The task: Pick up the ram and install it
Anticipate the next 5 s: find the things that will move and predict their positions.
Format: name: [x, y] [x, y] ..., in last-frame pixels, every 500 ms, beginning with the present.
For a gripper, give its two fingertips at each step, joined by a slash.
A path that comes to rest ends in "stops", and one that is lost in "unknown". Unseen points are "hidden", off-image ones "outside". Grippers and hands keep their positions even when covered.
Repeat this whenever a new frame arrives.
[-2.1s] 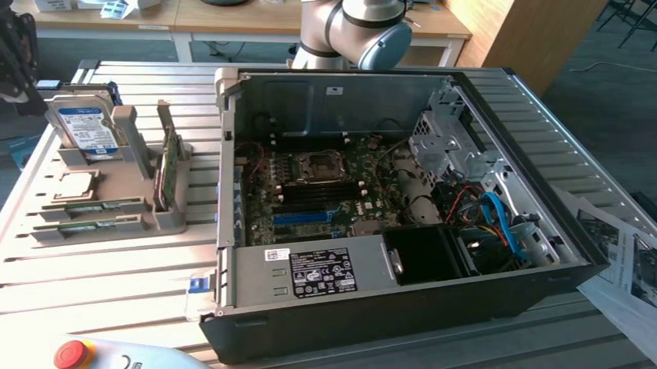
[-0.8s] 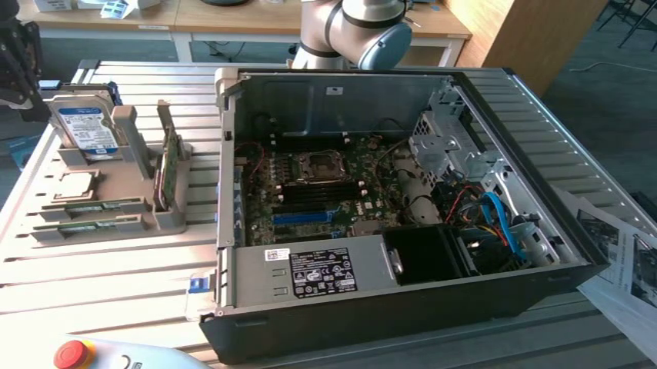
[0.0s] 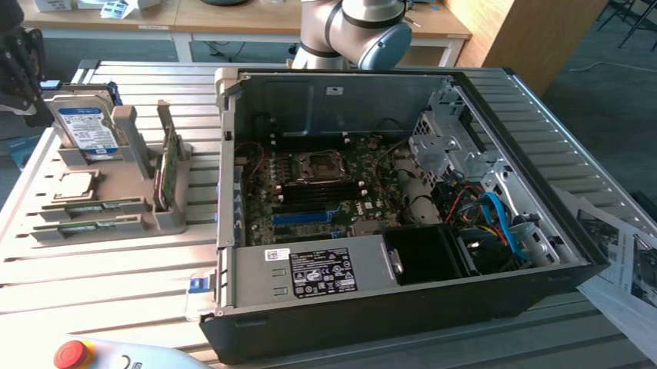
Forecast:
gripper: [46, 126]/[46, 126] [48, 130]/[48, 130] [51, 134]/[51, 135] [54, 139]/[54, 139] [57, 144]/[57, 144] [60, 149]/[60, 149] [63, 153]/[63, 154] [64, 154]/[64, 155] [64, 155]/[63, 155] [63, 157]/[62, 157] [61, 160]/[61, 161]

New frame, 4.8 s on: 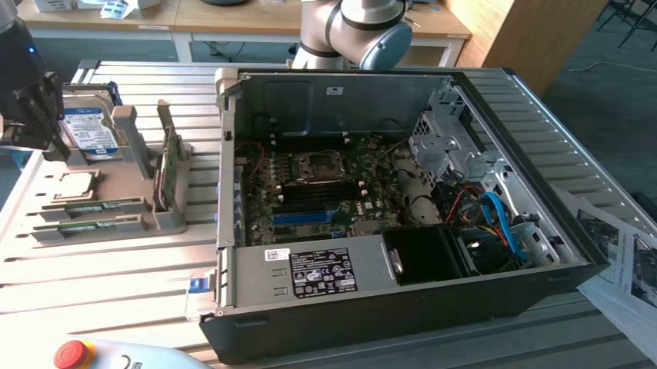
gripper: [62, 159]/[62, 159] [60, 163]/[60, 163] [58, 167]/[58, 167] [57, 169]/[57, 170] [57, 169]/[57, 170] [57, 169]/[57, 170] [57, 168]/[56, 171] [60, 164]/[54, 175] [60, 164]/[54, 175] [61, 166]/[55, 177] [63, 169]/[57, 181]

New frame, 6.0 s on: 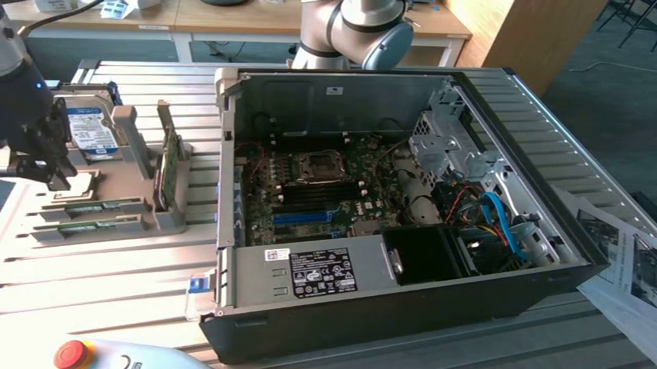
gripper: [69, 177]/[63, 189] [72, 182]/[66, 193] [74, 185]/[69, 197] [77, 189]/[72, 201] [78, 191]/[73, 203] [78, 192]/[73, 203] [77, 195]/[72, 207] [76, 198]/[71, 209] [76, 198]/[71, 210] [79, 199]/[74, 210] [83, 199]/[78, 211]

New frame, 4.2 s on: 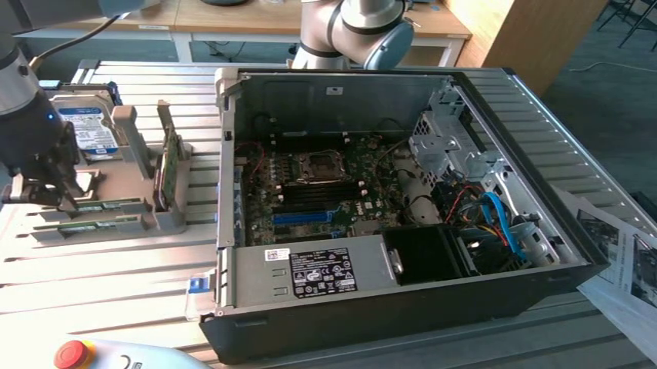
gripper: [77, 198]/[72, 210] [80, 199]/[76, 211] [84, 200]/[79, 211] [85, 200]/[81, 211] [86, 200]/[81, 211] [85, 200]/[81, 211] [85, 200]/[81, 212] [87, 203]/[84, 215] [90, 207]/[86, 219] [92, 210]/[89, 222] [94, 213]/[91, 225]

